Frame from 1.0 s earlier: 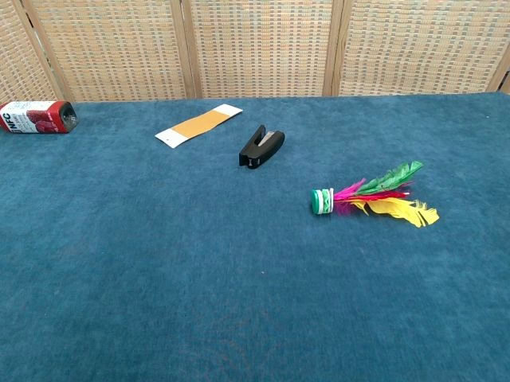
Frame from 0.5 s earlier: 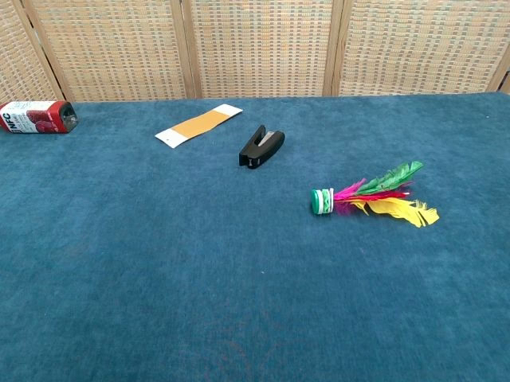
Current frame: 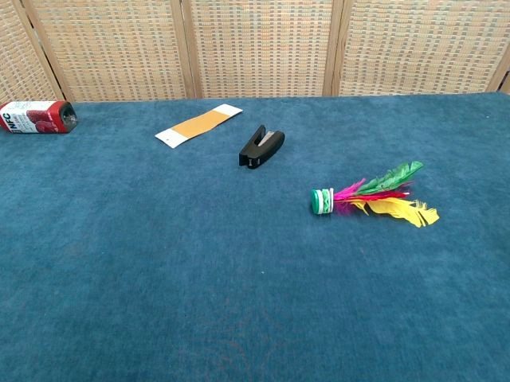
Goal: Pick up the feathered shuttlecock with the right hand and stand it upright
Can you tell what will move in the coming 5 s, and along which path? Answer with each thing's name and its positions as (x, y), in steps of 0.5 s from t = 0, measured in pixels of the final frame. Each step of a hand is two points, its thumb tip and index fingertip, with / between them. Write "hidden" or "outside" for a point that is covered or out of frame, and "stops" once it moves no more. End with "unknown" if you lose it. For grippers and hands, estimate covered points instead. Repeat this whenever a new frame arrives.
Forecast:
feathered shuttlecock: (375, 197) (375, 197) (375, 197) (375, 197) (375, 197) (374, 197) (376, 197) (377, 196) (378, 193) (384, 179) (445, 134)
right robot hand: outside (489, 173)/(465, 123) (448, 183)/(427, 154) (430, 184)/(412, 158) (417, 189)/(404, 168) (407, 189)/(397, 171) (407, 184)/(401, 170) (408, 182)/(404, 170) (410, 178)/(406, 169) (416, 159)/(413, 151) (441, 105)/(440, 97)

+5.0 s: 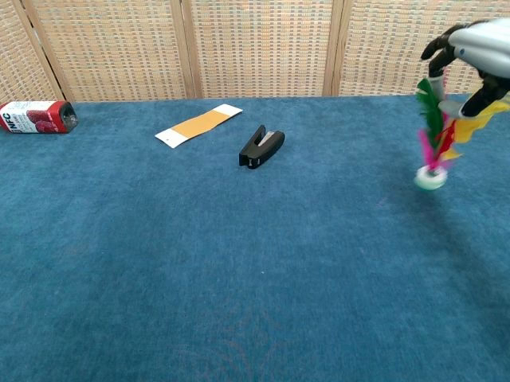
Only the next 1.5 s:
feathered shuttlecock: (445, 134) (427, 142) (418, 144) (414, 144)
right robot hand: (441, 105)/(440, 97) (447, 113)/(446, 107) (460, 103)/(446, 85) outside

